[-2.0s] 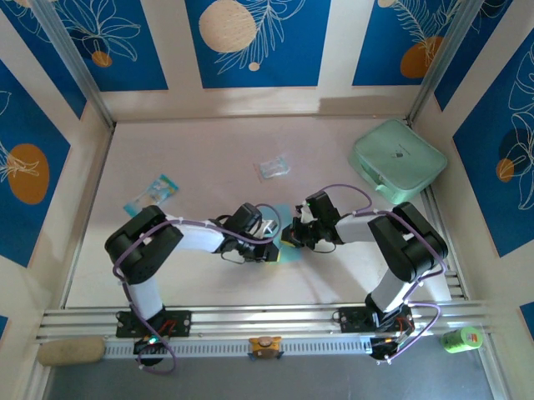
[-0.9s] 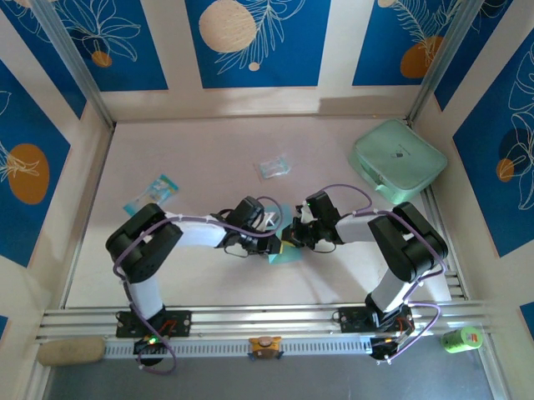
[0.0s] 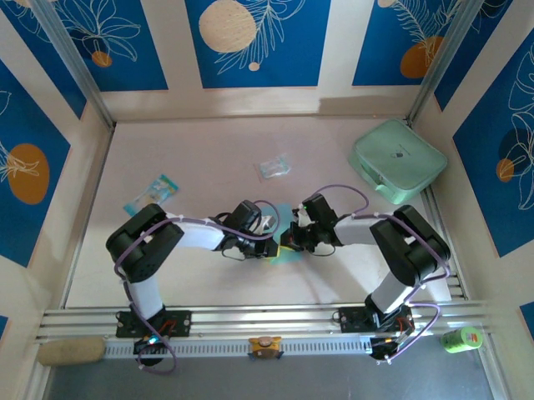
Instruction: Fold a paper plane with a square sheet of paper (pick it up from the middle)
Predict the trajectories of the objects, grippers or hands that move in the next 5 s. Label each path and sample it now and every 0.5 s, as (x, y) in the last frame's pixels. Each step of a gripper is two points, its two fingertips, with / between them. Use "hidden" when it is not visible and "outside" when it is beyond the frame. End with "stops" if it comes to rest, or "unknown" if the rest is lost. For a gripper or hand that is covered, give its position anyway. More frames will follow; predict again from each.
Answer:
robot's left gripper: (277, 255)/(277, 255) (277, 255)/(277, 255) (277, 255)/(277, 255) (278, 254)/(278, 254) (285, 246)/(286, 246) (282, 249)/(284, 248) (275, 257)/(277, 256) (271, 262)/(273, 262) (272, 258)/(273, 258) stops
robot's right gripper: (282, 244)/(282, 244) (292, 233)/(292, 233) (291, 226)/(291, 226) (288, 234)/(288, 234) (288, 234)/(288, 234) (288, 234)/(288, 234) (288, 234)/(288, 234) (288, 234)/(288, 234) (289, 233)/(289, 233) (289, 233)/(289, 233) (281, 242)/(281, 242)

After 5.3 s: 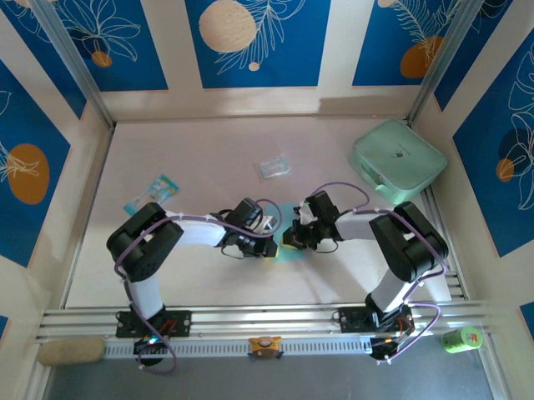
robot's left gripper: (276, 256)/(276, 256) (276, 256)/(276, 256) (276, 255)/(277, 255) (280, 232)/(282, 232) (276, 237)/(278, 237) stops
robot's right gripper: (284, 243)/(284, 243) (295, 228)/(295, 228) (302, 222)/(303, 222) (301, 235)/(307, 239) (296, 245)/(304, 249) (295, 249)/(303, 254) (289, 244)/(298, 250) (288, 229)/(298, 236) (292, 228)/(298, 232) (295, 230)/(297, 232) (296, 230)/(296, 230)

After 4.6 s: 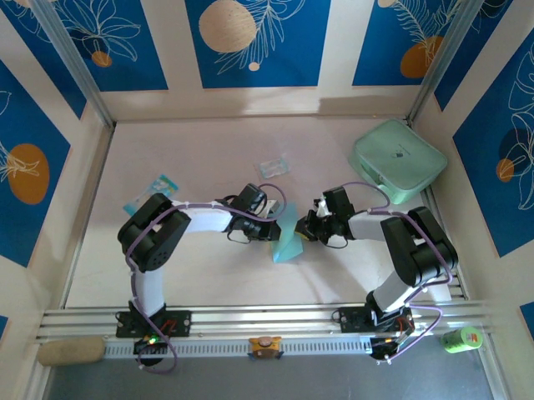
light blue folded paper: (284, 231) (285, 232) (287, 232) (292, 228) (303, 221) (312, 222) (318, 224) (316, 211) (279, 228) stops
robot's left gripper: (278, 238)/(279, 238) (274, 233)/(277, 233) (266, 226)/(269, 226) (246, 213)/(255, 215) (220, 207)/(244, 209) (213, 207)/(239, 210) (209, 208)/(238, 210) (185, 211)/(214, 206) (163, 217)/(194, 210) (181, 224)/(207, 220) (206, 229)/(220, 225)
robot's right gripper: (296, 230)/(297, 231) (296, 229)/(296, 229) (298, 229)/(298, 229) (301, 224)/(301, 224) (311, 215)/(311, 215) (321, 221)/(321, 221) (325, 220)/(325, 220) (321, 203)/(321, 203) (269, 224)/(275, 222) (271, 221)/(281, 223) (295, 233)/(302, 236)

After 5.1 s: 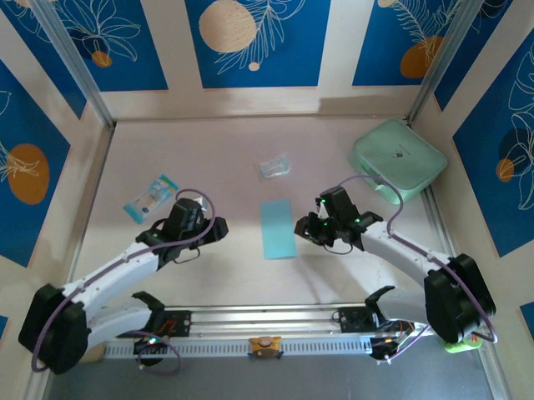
robot's left gripper: (211, 230)/(224, 226) (231, 220)/(242, 217) (231, 224)/(241, 223) (238, 227)/(248, 225) (247, 226)/(256, 222) (252, 226)/(262, 222) (259, 230)/(266, 226) (262, 230)/(269, 226) (265, 229)/(270, 226) (268, 227)/(268, 227) (261, 236)/(261, 236)
robot's right gripper: (297, 231)/(303, 234) (296, 230)/(300, 232) (298, 234)/(301, 236) (293, 231)/(294, 232) (286, 231)/(287, 231) (289, 234)/(289, 234) (289, 233)/(289, 234) (289, 233)/(289, 234) (289, 233)/(289, 234) (289, 236)/(290, 237) (282, 237)/(291, 240)

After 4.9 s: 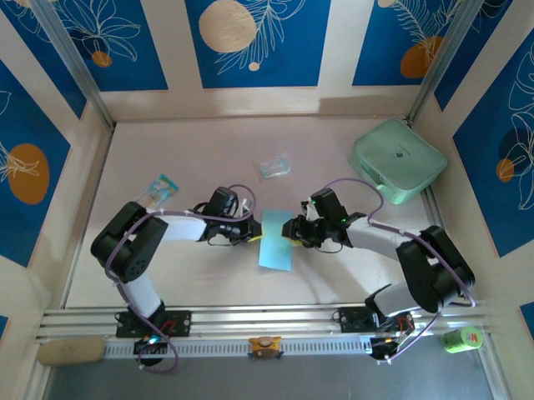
light blue folded paper: (277, 239) (274, 236) (272, 233) (270, 231) (270, 231) (270, 231) (269, 234) (268, 237) (268, 239) stops
robot's left gripper: (263, 234)/(263, 234) (258, 232)/(258, 232) (255, 228)/(255, 228) (256, 227)/(256, 227) (256, 227)/(256, 227) (256, 227)/(256, 227) (253, 229)/(257, 225) (236, 223)/(246, 217) (243, 221)/(249, 218) (261, 216)/(264, 215) (264, 227)/(266, 226)
robot's right gripper: (283, 235)/(290, 238) (281, 242)/(292, 241) (261, 258)/(270, 245) (256, 262)/(265, 244) (261, 253)/(265, 248) (264, 252)/(265, 249) (265, 251)/(265, 251) (269, 252)/(269, 252) (264, 256)/(264, 256) stops

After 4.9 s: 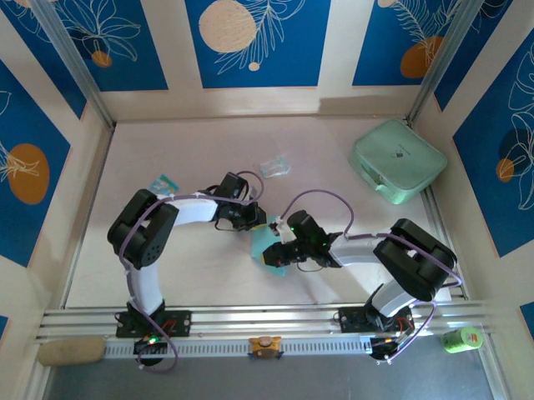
robot's right gripper: (262, 259)/(262, 259) (266, 259)/(266, 259) (272, 253)/(272, 253) (276, 249)/(276, 249) (278, 249)/(278, 249) stops

